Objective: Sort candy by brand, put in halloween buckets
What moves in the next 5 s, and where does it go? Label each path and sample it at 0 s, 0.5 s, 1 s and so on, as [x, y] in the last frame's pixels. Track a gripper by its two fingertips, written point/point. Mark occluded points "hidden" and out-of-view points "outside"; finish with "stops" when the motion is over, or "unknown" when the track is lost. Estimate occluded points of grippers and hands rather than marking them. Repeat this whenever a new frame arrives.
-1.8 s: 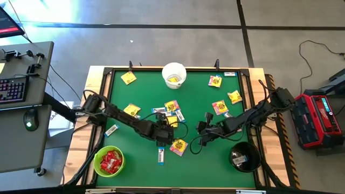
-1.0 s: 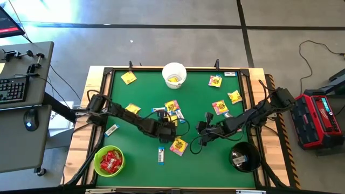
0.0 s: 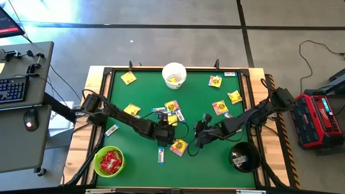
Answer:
small yellow candy: [175, 141] [170, 141] [161, 137] [157, 134] stops
robot's right gripper: [191, 131]/[193, 126] [182, 124]/[186, 119] [177, 118]/[180, 113] [177, 117]/[181, 112] [178, 116]/[180, 114] [179, 120]/[181, 117] [197, 128]/[198, 125] [229, 144]/[230, 140] [240, 154]/[242, 151] [239, 156]/[242, 151] [241, 153]/[245, 147]

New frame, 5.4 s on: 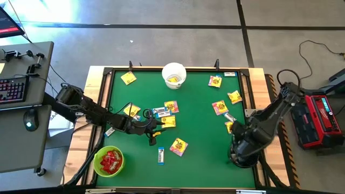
black bucket: [244, 153] [245, 157] [245, 161] [245, 161] [245, 161] [245, 161] [245, 160] stops
robot's right gripper: [239, 134]/[240, 133] [235, 141]/[235, 141] [228, 124]/[230, 122] [218, 87]/[221, 85] [222, 77]/[228, 75] [219, 78]/[224, 76] [222, 78]/[226, 76] [223, 75]/[226, 74] [222, 75]/[225, 74] [224, 75]/[224, 75] [222, 77]/[222, 77]

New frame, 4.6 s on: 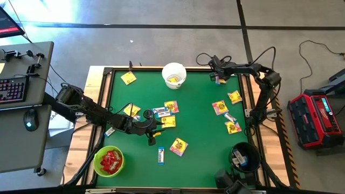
pink and yellow candy packet: [220, 79] [220, 81] [219, 82] [214, 82] [210, 82] [210, 82] [209, 82] [209, 83] [209, 84] [209, 84] hidden
robot's right gripper: [223, 76]/[223, 76] [221, 77]/[221, 77] [224, 79]/[226, 79] [218, 80]/[219, 80] [221, 78]/[225, 76] [224, 77]/[225, 77] [224, 78]/[224, 78] [219, 79]/[219, 79] [211, 92]/[211, 92] [208, 99]/[210, 94] [208, 96]/[210, 91]

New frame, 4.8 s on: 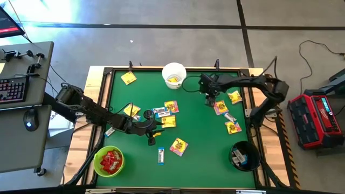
robot's right gripper: [208, 98]/[210, 93] [208, 98]/[210, 92] [208, 99]/[210, 92] [209, 99]/[209, 96] [207, 100]/[208, 97] [205, 108]/[205, 106] [205, 107]/[205, 103] [205, 106]/[205, 105] [202, 108]/[202, 108] [198, 121]/[198, 121] [200, 118]/[200, 114]

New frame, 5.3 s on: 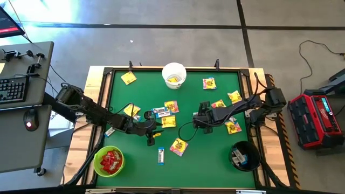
small yellow candy: [157, 135] [157, 135] [157, 135] [163, 125] [169, 116] [176, 110] [183, 107] [188, 106] [188, 106] [190, 108] [190, 109]
white and blue candy bar: [200, 115] hidden hidden hidden [197, 126] stops
robot's left gripper: [163, 126]/[164, 131] [163, 126]/[164, 131] [163, 126]/[164, 131] [166, 123]/[167, 128] [176, 117]/[176, 119] [182, 116]/[183, 118] [187, 115]/[188, 117] [187, 117]/[187, 118] [188, 118]/[188, 118] [189, 120]/[190, 120] [189, 121]/[189, 121]
robot's right gripper: [202, 117]/[201, 113] [201, 115]/[201, 115] [197, 120]/[197, 120] [198, 130]/[198, 130] [204, 131]/[204, 131] [203, 132]/[203, 131] [205, 131]/[205, 126] [204, 131]/[202, 127] stops

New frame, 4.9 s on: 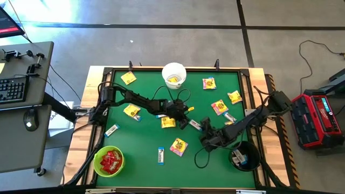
white and blue candy bar: [196, 126] [196, 125] [196, 125] [195, 124] [196, 127] [211, 137] hidden hidden hidden hidden hidden
robot's right gripper: [202, 131]/[200, 127] [201, 130]/[199, 126] [199, 126]/[198, 122] [199, 126]/[199, 125] [200, 129]/[200, 128] [216, 139]/[216, 139] [239, 160]/[239, 159] [251, 155]/[251, 155] [248, 154]/[248, 152] [246, 158]/[247, 152] [230, 143]/[230, 143]

